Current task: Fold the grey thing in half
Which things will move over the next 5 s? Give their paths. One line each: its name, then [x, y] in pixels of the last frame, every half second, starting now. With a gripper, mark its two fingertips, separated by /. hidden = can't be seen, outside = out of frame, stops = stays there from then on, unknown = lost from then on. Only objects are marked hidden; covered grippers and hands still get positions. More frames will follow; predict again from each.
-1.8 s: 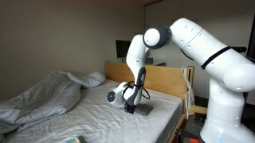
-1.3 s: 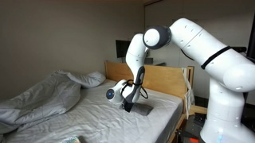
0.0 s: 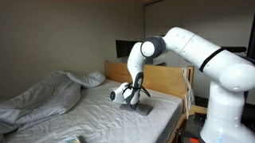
gripper: [139, 101]/[139, 101] [138, 104]/[138, 105] [135, 105]/[135, 106] [133, 108]/[133, 109] [131, 110]/[130, 111] [126, 110]/[125, 111] [123, 100]/[123, 101] [129, 96]/[129, 96] [134, 97]/[133, 98] [135, 100]/[135, 101] [135, 102]/[134, 103]

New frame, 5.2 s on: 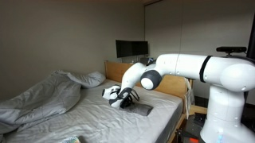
gripper: [134, 103]/[134, 103] [132, 101]/[132, 101] [133, 100]/[132, 101] [133, 100]/[133, 101] [133, 100]/[132, 100] [134, 101]/[134, 101] [133, 101]/[133, 102] [135, 99]/[134, 100] [130, 94]/[129, 94] [124, 90]/[124, 91] [121, 89]/[121, 90]

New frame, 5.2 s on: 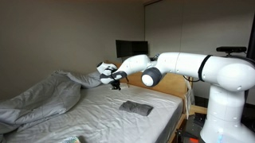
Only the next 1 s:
gripper: [120, 89]/[120, 90] [122, 85]/[121, 85] [122, 83]/[121, 83]

